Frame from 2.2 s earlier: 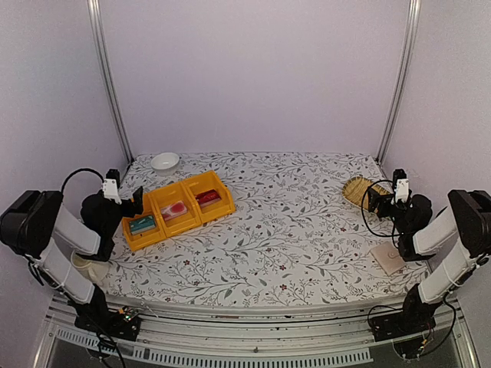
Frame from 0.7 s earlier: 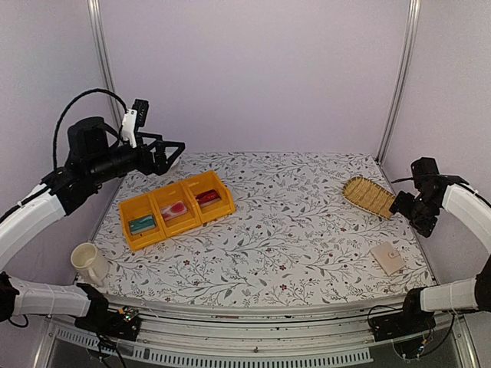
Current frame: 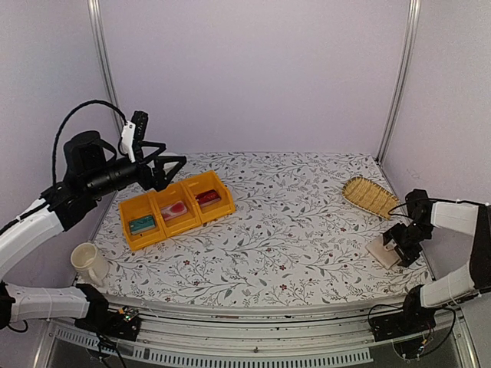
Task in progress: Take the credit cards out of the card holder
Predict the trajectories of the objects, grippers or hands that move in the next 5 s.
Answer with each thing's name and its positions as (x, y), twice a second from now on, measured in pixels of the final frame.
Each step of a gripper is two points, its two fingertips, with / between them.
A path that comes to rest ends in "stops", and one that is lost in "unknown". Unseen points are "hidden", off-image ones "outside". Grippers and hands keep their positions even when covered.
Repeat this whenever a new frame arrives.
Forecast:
beige card holder: (386, 251) (333, 254) (308, 255) (301, 255) (301, 255) (294, 259) (276, 231) (262, 197) (254, 165) (258, 152) (261, 146)
robot's left gripper: (166, 147)/(185, 160) (171, 147)/(190, 160) (173, 147)/(193, 163) (187, 162)/(205, 178) (191, 165)/(209, 181) (192, 166)/(210, 182) (200, 174)/(218, 190) (215, 180)/(219, 192) (236, 155)/(245, 171) (243, 138)/(252, 150) (250, 141)/(254, 146)
robot's right gripper: (385, 244)/(398, 264) (336, 246)/(348, 262) (304, 245)/(329, 265) (287, 233)/(315, 227) (292, 258)/(311, 246) (297, 255)/(300, 253) (282, 240)/(284, 240) (268, 174)/(270, 173) (258, 161)/(260, 160) (270, 144)/(272, 143) (269, 142)/(270, 141)

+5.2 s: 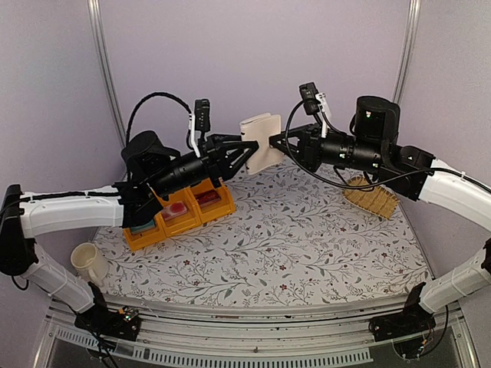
beige card holder: (262, 143) (246, 140) (234, 138) (236, 144) (236, 150) (237, 159) (241, 167) (245, 173) (249, 173) stops
robot's left gripper: (253, 140)/(257, 145) (253, 144)/(254, 145) (233, 136)/(236, 137) (236, 142)/(239, 144) (235, 147)/(239, 149) (237, 159)/(240, 162) (239, 164)/(240, 168) (243, 170)/(245, 174) (247, 169)/(248, 173) stops
robot's right gripper: (270, 141)/(271, 140) (265, 144)/(267, 143) (273, 147)/(284, 137) (250, 149)/(261, 133) (249, 144)/(255, 138) (263, 152)/(266, 145) (269, 179)/(270, 165) (276, 190)/(273, 164) (267, 184)/(268, 155) (264, 174)/(270, 157) (270, 174)/(271, 173)

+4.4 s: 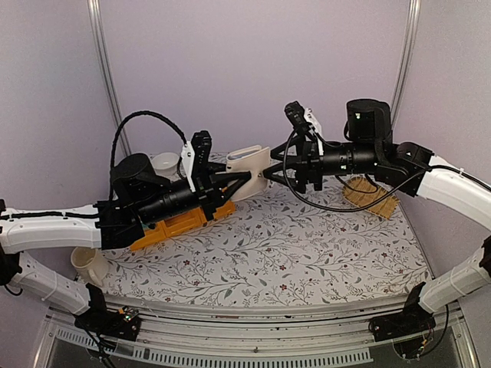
beige card holder: (249, 173) (249, 175) (251, 177) (257, 175) (263, 173) (264, 171) (257, 170) (251, 170) (247, 172) (250, 196) (251, 211)
robot's left gripper: (246, 169)/(248, 172) (247, 170)/(249, 173) (247, 173)/(248, 177) (229, 179)/(250, 194) (230, 178)/(250, 203) (252, 177)/(279, 204) (249, 169)/(267, 180) (244, 171)/(260, 180) (251, 180)/(253, 182) (248, 210)/(250, 213) (243, 219)/(244, 221)
robot's right gripper: (264, 173)/(271, 155) (269, 175)/(270, 172) (274, 176)/(274, 175) (280, 199)/(280, 199) (276, 176)/(277, 176) (273, 141)/(273, 142) (269, 141)/(269, 142) (261, 143)/(261, 143) (262, 139)/(262, 139) (286, 171)/(291, 154) (267, 220)/(263, 182)

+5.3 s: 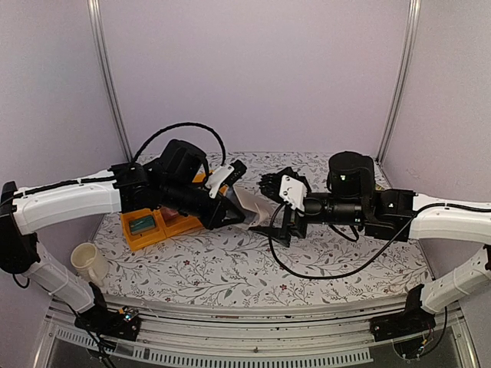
beige card holder: (249, 208) (243, 203) (243, 206) (241, 206) (245, 154) (252, 130) (259, 121) (260, 118) (257, 124) (252, 127) (244, 140)
robot's left gripper: (241, 216)/(243, 218) (241, 218)/(243, 219) (237, 228)/(238, 230) (234, 228)/(235, 231) (200, 182)/(210, 209) (194, 151)/(207, 173) (200, 138)/(208, 158) (226, 138)/(228, 148) (227, 135)/(231, 149) (231, 140)/(233, 148) (228, 141)/(231, 150)
robot's right gripper: (250, 230)/(259, 186) (242, 207)/(249, 180) (244, 210)/(244, 194) (241, 202)/(240, 200) (251, 150)/(251, 149) (260, 123)/(259, 122) (264, 113)/(264, 113) (266, 111)/(265, 110) (261, 118)/(261, 117) (258, 123)/(257, 123) (246, 139)/(246, 138)

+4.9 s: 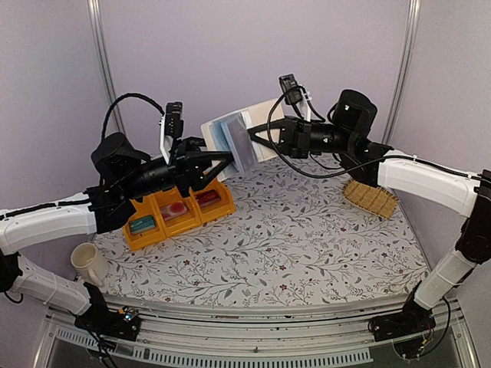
beige card holder: (245, 140) (237, 145) (235, 149) (232, 155) (225, 174) (226, 191) (227, 181) (227, 178) (228, 177) (229, 175) (231, 180)
robot's left gripper: (230, 144)/(232, 153) (221, 135)/(229, 143) (234, 145)/(235, 146) (226, 147)/(227, 148) (219, 173)/(221, 173) (218, 186)/(219, 187) (221, 176)/(221, 176) (221, 170)/(222, 170) (223, 167)/(224, 168) (223, 168)/(223, 169) (226, 178)/(227, 178)
robot's right gripper: (247, 136)/(247, 136) (242, 145)/(242, 145) (242, 148)/(241, 148) (238, 158)/(240, 152) (246, 173)/(256, 164) (255, 173)/(266, 162) (263, 180)/(262, 162) (259, 177)/(262, 158) (249, 176)/(251, 164) (245, 170)/(246, 169) (250, 166)/(254, 155)

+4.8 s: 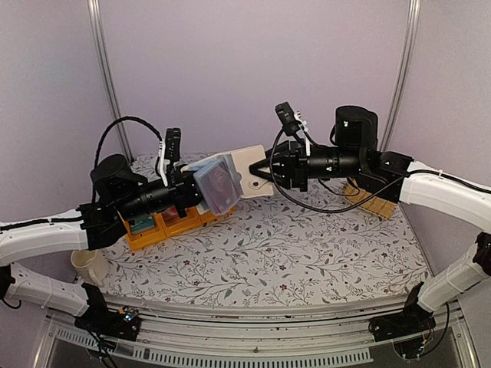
beige card holder: (231, 178) (232, 185) (240, 180) (257, 164) (264, 156) (264, 157) (266, 158) (265, 159) (255, 155) (231, 152) (241, 164)
robot's left gripper: (223, 173)/(224, 174) (228, 180)/(228, 180) (228, 180)/(228, 181) (221, 187)/(229, 213) (224, 171)/(235, 195) (237, 170)/(238, 178) (239, 167)/(241, 171) (244, 163)/(248, 172) (250, 175)/(251, 176) (219, 162)/(222, 163) (234, 177)/(237, 179)
robot's right gripper: (251, 168)/(253, 162) (242, 171)/(247, 157) (242, 168)/(242, 168) (272, 143)/(272, 143) (273, 140)/(273, 140) (273, 144)/(273, 144) (276, 145)/(275, 144) (275, 145)/(275, 145) (266, 156)/(265, 155) (285, 155)/(297, 154) (266, 180)/(257, 171)

